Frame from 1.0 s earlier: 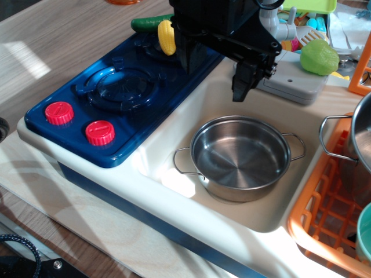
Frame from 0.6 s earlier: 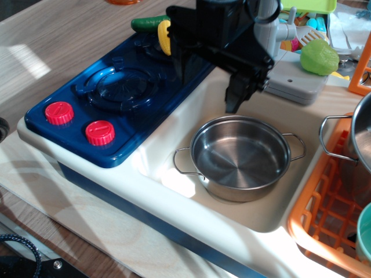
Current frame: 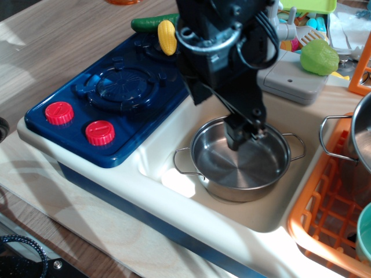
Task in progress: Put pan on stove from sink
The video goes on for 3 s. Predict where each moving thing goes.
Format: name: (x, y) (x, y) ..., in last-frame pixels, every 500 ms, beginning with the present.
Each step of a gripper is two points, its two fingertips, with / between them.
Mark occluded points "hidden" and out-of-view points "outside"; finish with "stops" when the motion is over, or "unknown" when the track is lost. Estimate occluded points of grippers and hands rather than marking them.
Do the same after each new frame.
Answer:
silver pan: (240, 159) (240, 159) (240, 159) (239, 157) (235, 152) (222, 129) (203, 78)
black robot gripper: (197, 104)/(234, 149) (233, 143)/(272, 191) (230, 166)/(264, 212) (224, 178)/(246, 215) (227, 176)/(238, 200) (232, 150)/(239, 161) (227, 101)/(232, 111)

